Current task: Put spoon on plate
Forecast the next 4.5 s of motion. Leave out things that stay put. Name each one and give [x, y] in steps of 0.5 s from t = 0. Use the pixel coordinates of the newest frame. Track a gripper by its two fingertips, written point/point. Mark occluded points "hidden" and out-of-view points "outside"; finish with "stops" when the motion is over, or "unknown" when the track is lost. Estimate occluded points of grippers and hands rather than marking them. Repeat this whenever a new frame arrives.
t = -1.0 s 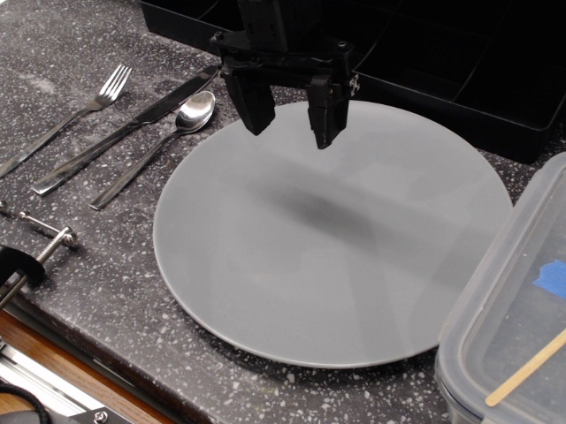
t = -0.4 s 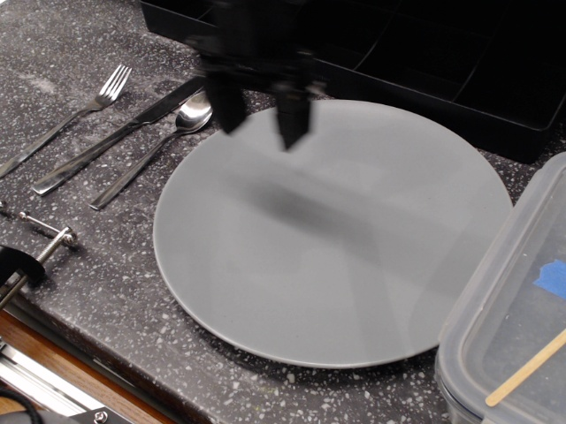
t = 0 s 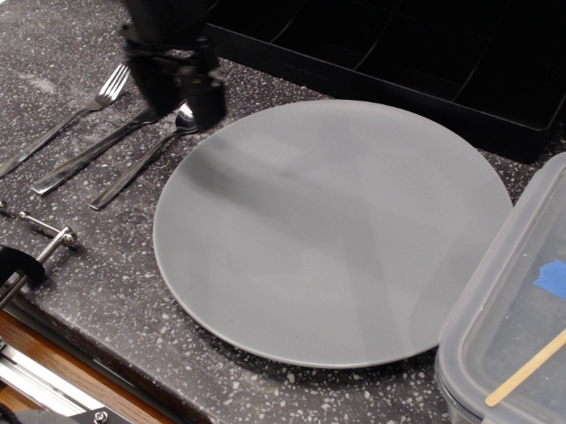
metal spoon: [159, 146] [159, 146] [159, 146] [158, 145] [156, 144] [211, 144] [287, 167] [345, 202] [358, 211] [358, 211]
black robot gripper: [161, 116]/[204, 131] [122, 125]/[156, 140] [146, 144]/[177, 162] [150, 143]/[173, 157] [157, 144]/[168, 151] [209, 145]/[218, 149] [283, 168]/[292, 171] [340, 201]/[350, 204] [356, 210]/[367, 214] [343, 210]/[386, 230]

